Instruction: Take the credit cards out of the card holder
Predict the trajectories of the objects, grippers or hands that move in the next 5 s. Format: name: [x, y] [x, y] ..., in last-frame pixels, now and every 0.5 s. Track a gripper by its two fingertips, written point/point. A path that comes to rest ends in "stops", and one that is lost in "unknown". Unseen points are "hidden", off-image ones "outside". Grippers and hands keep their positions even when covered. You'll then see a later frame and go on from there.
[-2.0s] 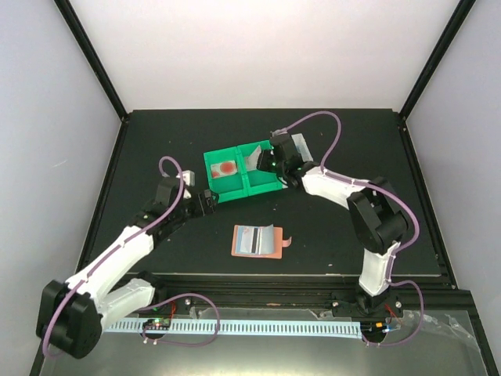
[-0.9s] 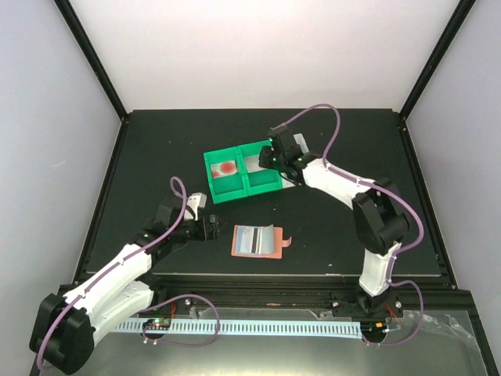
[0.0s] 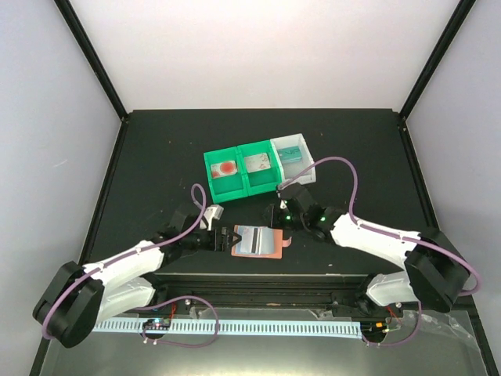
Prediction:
white floral card: [250, 240] [250, 240] [250, 240] [250, 240] [250, 240] [250, 240] [250, 240] [253, 240] [262, 240] [265, 241] [266, 241]
left gripper: [241, 237]/[241, 240] [238, 240]/[238, 243] [236, 234]/[236, 237] [236, 235]/[236, 237] [242, 236]/[242, 238] [248, 237]/[248, 239] [253, 237]/[253, 239] [258, 237]/[258, 240] [269, 238]/[269, 240] [266, 240]/[266, 243] [264, 241]/[264, 244]
right gripper: [265, 214]/[265, 217] [257, 226]/[257, 229] [253, 230]/[253, 233] [259, 234]/[259, 237] [257, 235]/[257, 238] [256, 236]/[256, 238] [256, 236]/[256, 238] [258, 237]/[258, 239] [268, 234]/[268, 237] stops

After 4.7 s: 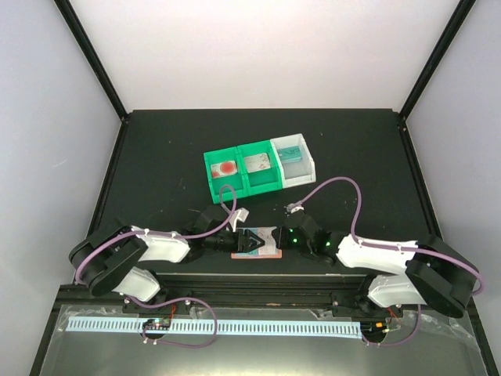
white floral card: [266, 241] [266, 241] [265, 241] [265, 241] [262, 241] [254, 237] [251, 237] [253, 245] [252, 255] [252, 256] [254, 243]
left gripper: [265, 241]/[265, 244] [264, 241]/[264, 244] [265, 238]/[265, 241] [260, 240]/[260, 243] [257, 240]/[257, 243] [251, 238]/[251, 240] [247, 238]/[247, 240] [247, 245]/[247, 247] [245, 254]/[245, 256] [245, 257]/[245, 259] [241, 244]/[241, 247]
right gripper: [272, 232]/[272, 234] [272, 238]/[272, 240] [270, 237]/[270, 240] [270, 237]/[270, 240] [270, 237]/[270, 240] [269, 235]/[269, 237] [267, 231]/[267, 233] [263, 234]/[263, 236] [260, 243]/[260, 245] [260, 245]/[260, 247] [263, 234]/[263, 237]

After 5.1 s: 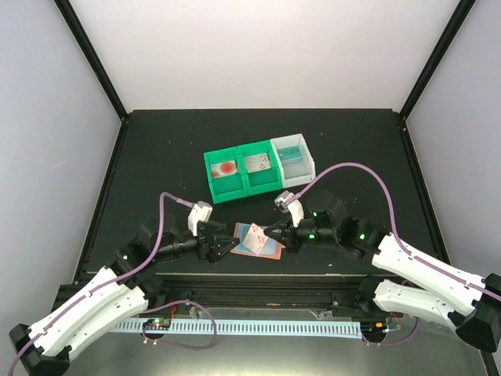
white floral card: [255, 238] [264, 198] [268, 171] [262, 163] [258, 159] stops
right gripper: [264, 230]/[264, 233] [272, 194]/[272, 197] [272, 170]/[272, 173] [260, 165]/[260, 167] [252, 162]/[252, 164] [254, 163]/[254, 165] [256, 159]/[256, 161] [258, 157]/[258, 160] [253, 162]/[254, 165] [256, 171]/[256, 175] [261, 183]/[262, 186]

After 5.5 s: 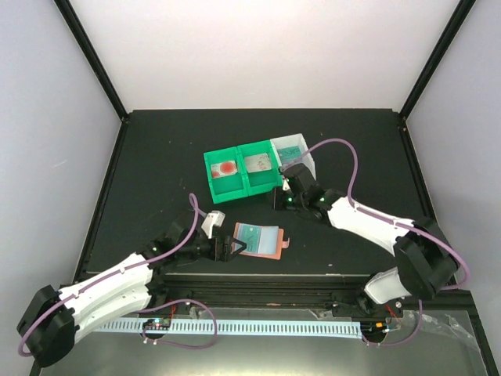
right gripper: [268, 195]/[268, 198] [262, 219]/[262, 222] [263, 229]/[263, 233] [258, 229]/[258, 232] [257, 230]/[257, 233] [258, 231]/[258, 234] stops

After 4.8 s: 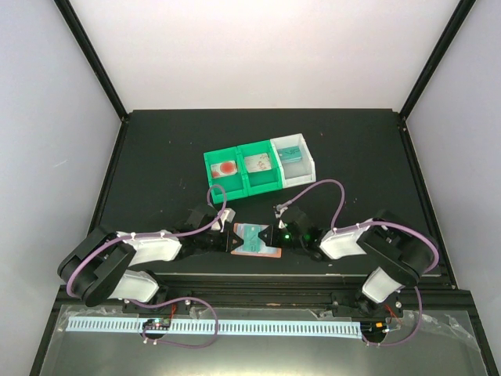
teal VIP card: [252, 239] [251, 238] [255, 237] [262, 237] [266, 236] [259, 246] [257, 250] [256, 249] [255, 234] [252, 220] [250, 216]
left gripper: [243, 241]/[243, 244] [242, 240]/[242, 243] [241, 240]/[241, 242] [242, 238]/[242, 241] [248, 232]/[248, 234] [250, 241]/[250, 243] [250, 243]/[250, 245] [250, 241]/[250, 243] [248, 228]/[248, 230] [243, 216]/[243, 218] [240, 213]/[240, 216]
right gripper: [258, 233]/[258, 236] [258, 234]/[258, 237] [261, 233]/[261, 235] [268, 232]/[268, 234] [269, 230]/[269, 232] [263, 239]/[263, 241] [261, 242]/[261, 244] [260, 239]/[260, 241] [261, 230]/[261, 233] [257, 226]/[257, 228] [251, 227]/[251, 229]

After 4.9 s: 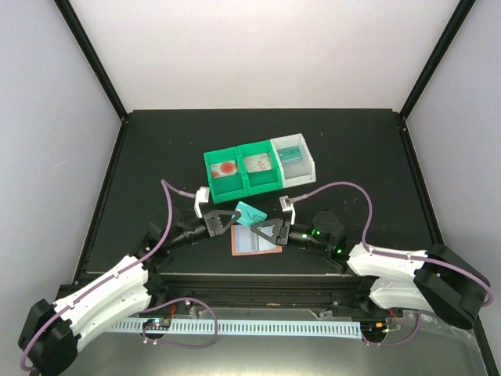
teal VIP card: [250, 215] [250, 219] [249, 237] [249, 237] [247, 232] [245, 227] [244, 223] [254, 205] [277, 175] [299, 148] [299, 143]
left gripper: [240, 213]/[240, 215] [241, 216]/[241, 219] [242, 228]/[242, 230] [242, 229]/[242, 231] [239, 224]/[239, 226] [237, 220]/[237, 223] [234, 217]/[234, 219] [234, 219]/[234, 221] [235, 226]/[235, 228] [237, 233]/[237, 235] [238, 236]/[238, 238]
right gripper: [250, 226]/[250, 229] [252, 231]/[252, 233] [255, 245]/[255, 248] [255, 243]/[255, 245] [257, 237]/[257, 239] [257, 232]/[257, 234] [258, 227]/[258, 229] [267, 210]/[267, 213] [288, 182]/[288, 184] [303, 158]/[303, 161] [300, 152]/[300, 155]

